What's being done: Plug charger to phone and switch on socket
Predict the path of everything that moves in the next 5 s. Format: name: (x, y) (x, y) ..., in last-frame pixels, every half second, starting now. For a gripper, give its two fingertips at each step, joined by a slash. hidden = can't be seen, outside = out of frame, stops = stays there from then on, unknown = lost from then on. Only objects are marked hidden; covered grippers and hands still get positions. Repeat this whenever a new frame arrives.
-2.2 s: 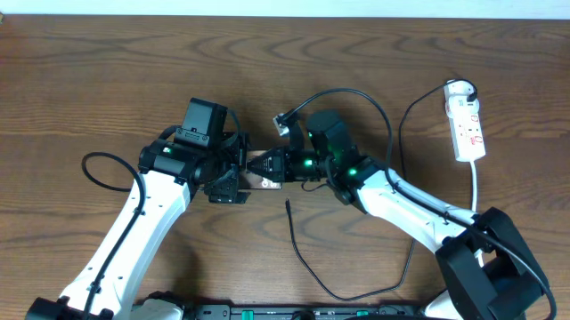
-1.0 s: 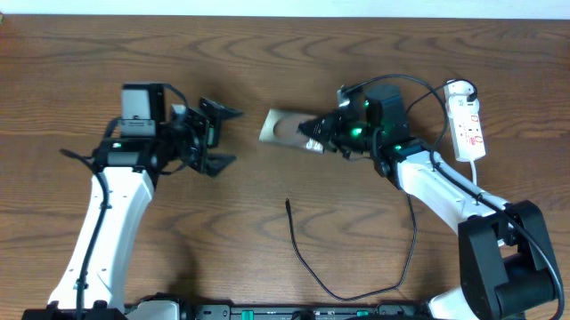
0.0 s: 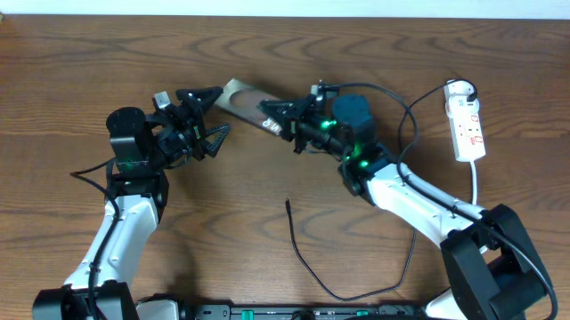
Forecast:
Galaxy smartphone: (250, 108) (240, 116) (232, 124) (230, 124) (229, 123) (227, 122) (226, 123) (217, 125) (194, 130) (171, 135) (168, 141)
robot's left gripper: (227, 121)/(221, 89) (223, 119)/(218, 88) (224, 118)/(219, 87) (223, 115)/(219, 89) (221, 109)/(220, 96) (221, 106)/(220, 99) (220, 102)/(219, 101) (219, 103)/(219, 102) (186, 100)/(186, 99) (152, 109)/(152, 108) (160, 117)/(159, 116)
robot's right gripper: (261, 106)/(261, 107) (250, 113)/(251, 113) (238, 122)/(238, 122) (237, 120)/(237, 121) (236, 121)/(236, 121) (235, 121)/(235, 122) (234, 122)/(234, 123) (228, 107)/(233, 140) (232, 104)/(238, 137) (241, 103)/(250, 128) (242, 104)/(268, 121)

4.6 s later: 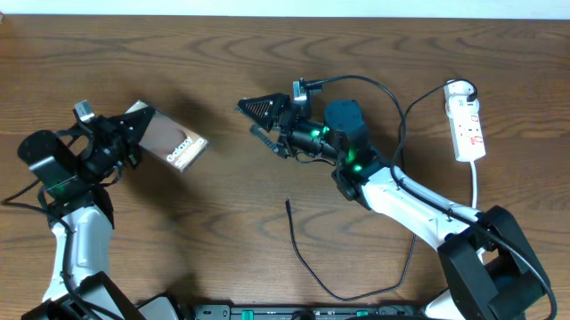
Galaxy smartphone: (167, 136) (168, 143) (170, 149) stops
robot's left gripper: (153, 112)/(153, 111) (160, 117)/(160, 117) stops
robot's right gripper: (241, 106)/(252, 127) (246, 104)/(277, 119) (296, 138)/(342, 141) (286, 198)/(330, 200) (272, 221)/(315, 220) (275, 223)/(317, 221) (281, 210)/(320, 210) (279, 209)/(311, 208) (288, 210)/(303, 209) (292, 211)/(300, 210) (295, 211)/(298, 211)

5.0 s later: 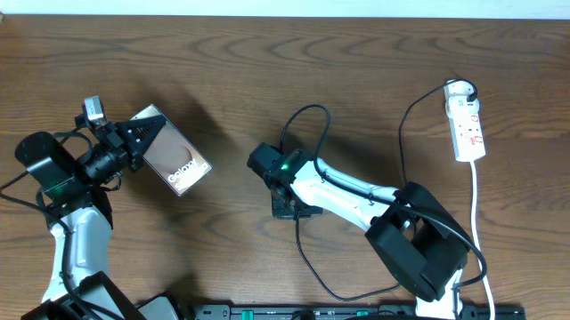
black charger cable: (414, 233) (414, 233) (413, 232) (399, 221) (381, 204) (371, 191) (379, 206) (380, 211) (379, 216) (378, 222) (375, 228)
robot's right gripper: (295, 211)/(298, 211) (296, 211)/(296, 211) (297, 210)/(297, 210) (283, 176)/(283, 176) (248, 153)/(248, 153) (249, 145)/(249, 145) (246, 172)/(246, 172) (248, 181)/(248, 181) (229, 187)/(229, 187) (226, 195)/(226, 195) (222, 199)/(222, 199)

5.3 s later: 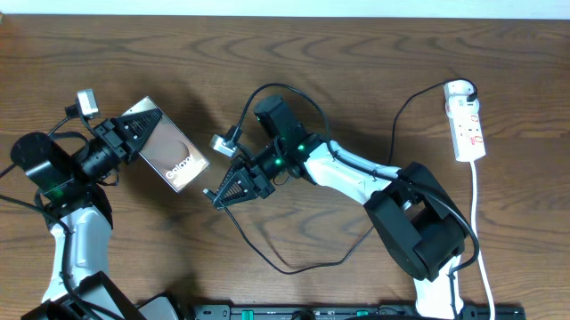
Galaxy smartphone: (163, 144) (164, 146) (172, 147) (173, 145) (174, 144) (174, 144) (173, 142) (170, 140) (167, 138) stops
black charger cable: (371, 228) (370, 228) (370, 228) (370, 228) (370, 228) (370, 226) (369, 224) (367, 223) (366, 222) stops
robot's left gripper: (159, 113)/(159, 113) (160, 115)/(160, 115) (171, 115)/(171, 115) (172, 113)/(172, 113) (172, 113)/(172, 112) (171, 112)/(171, 112) (171, 111)/(171, 111) (168, 110)/(168, 109) (165, 107)/(165, 107) stops
robot's right gripper: (215, 204)/(215, 204) (213, 202)/(213, 202) (212, 200)/(212, 200) (212, 199)/(212, 199) (212, 199)/(212, 199) (213, 195)/(213, 195) (213, 193)/(213, 193) (211, 190)/(211, 190) (208, 187)/(208, 187) (204, 184)/(204, 184) (203, 183)/(203, 183)

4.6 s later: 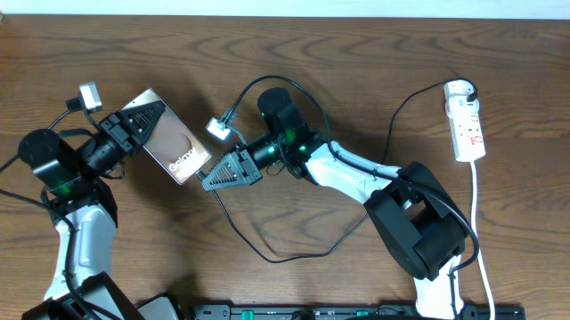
Galaxy smartphone: (166, 136) (166, 136) (159, 139) (147, 142) (142, 144) (150, 156) (162, 170) (173, 185) (176, 189) (179, 194) (183, 198)
black charger cable: (362, 220) (362, 220) (360, 217) (357, 214) (355, 213) (360, 219) (367, 228) (374, 236) (376, 238) (378, 239) (379, 241)
robot's left gripper: (163, 106)/(163, 105) (162, 105)/(162, 105) (166, 109)/(166, 109) (136, 111)/(136, 111) (136, 113)/(135, 112) (137, 114)/(136, 114) (152, 149)/(152, 148) (159, 168)/(159, 167) (170, 183)/(171, 181) (170, 183)/(171, 181) (170, 186)/(174, 176)
robot's right gripper: (204, 184)/(204, 184) (203, 183)/(203, 183) (199, 183)/(201, 171) (205, 162)/(211, 156) (240, 131)/(258, 139) (292, 108)/(326, 115) (343, 102)/(388, 109) (353, 114)/(399, 122) (353, 118)/(399, 126) stops

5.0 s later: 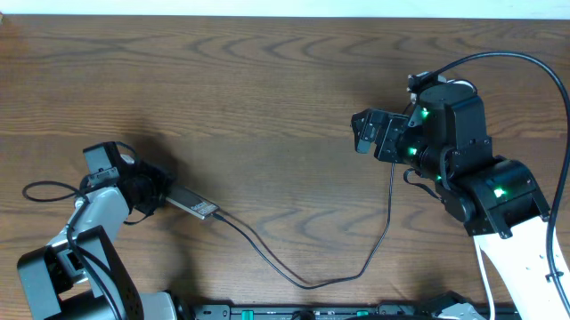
Galaxy smartphone: (183, 198) (186, 197) (195, 189) stops
robot's left gripper: (170, 186)/(174, 176) (168, 188)/(176, 170) (168, 190)/(177, 170) (168, 190)/(177, 169) (152, 180)/(173, 154) (164, 133)/(206, 122) (187, 121)/(233, 118) stops
robot's right gripper: (355, 119)/(401, 127) (355, 120)/(402, 129) (355, 120)/(402, 129) (356, 122)/(403, 130) (361, 124)/(409, 133) (362, 125)/(410, 135) (427, 104)/(474, 123) (480, 96)/(520, 109) (471, 98)/(507, 105) (461, 107)/(494, 115) (454, 113)/(484, 121)

